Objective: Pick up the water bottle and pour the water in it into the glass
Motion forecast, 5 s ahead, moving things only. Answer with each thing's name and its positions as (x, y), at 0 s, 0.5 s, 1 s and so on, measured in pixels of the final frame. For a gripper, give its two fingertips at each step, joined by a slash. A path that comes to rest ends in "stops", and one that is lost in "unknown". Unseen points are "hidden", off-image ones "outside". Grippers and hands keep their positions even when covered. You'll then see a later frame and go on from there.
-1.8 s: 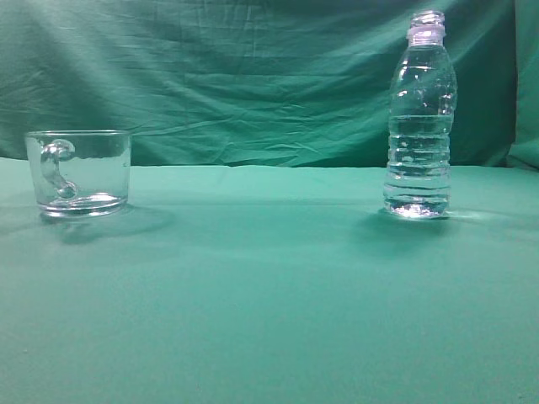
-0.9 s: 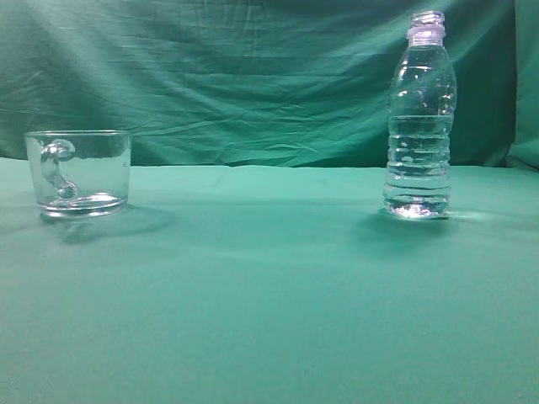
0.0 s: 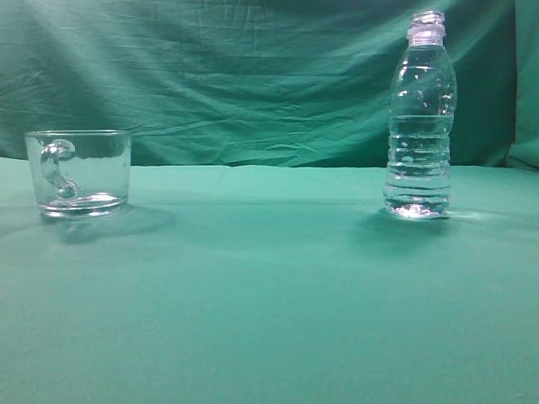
clear plastic water bottle: (421, 116) (421, 116) (421, 116) (421, 116) (421, 116) (419, 117) (416, 117) (358, 71) (277, 41) (214, 67) (175, 95)
robot's right gripper: outside outside outside (430, 83)/(504, 93) (375, 126)/(439, 133) (374, 131)/(425, 137) (382, 135)/(410, 138) (335, 96)/(360, 97) (248, 44)/(272, 41) (201, 94)/(220, 82) (172, 129)/(185, 111)

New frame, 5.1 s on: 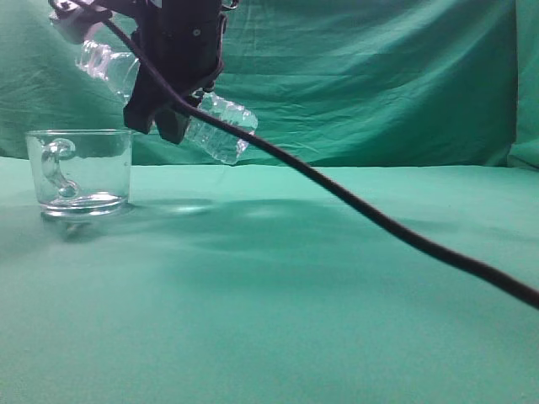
clear plastic water bottle: (167, 100) (180, 82) (178, 68) (177, 61) (182, 68) (187, 79) (247, 65) (351, 33) (455, 0) (454, 34) (453, 68)
robot's right gripper: (176, 129)/(187, 110) (195, 108)/(198, 86) (196, 90)/(195, 67) (195, 83)/(192, 59) (199, 91)/(197, 68) (195, 125)/(204, 104) outside outside outside (489, 11)/(514, 17) (417, 86)/(435, 91)

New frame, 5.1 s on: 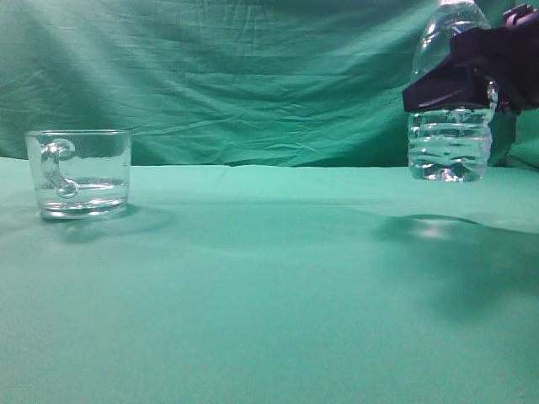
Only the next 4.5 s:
clear plastic water bottle: (452, 76) (424, 116) stops
robot's right gripper: (411, 99)/(428, 104) (383, 137)/(400, 138) (374, 125)/(409, 134) outside outside stops

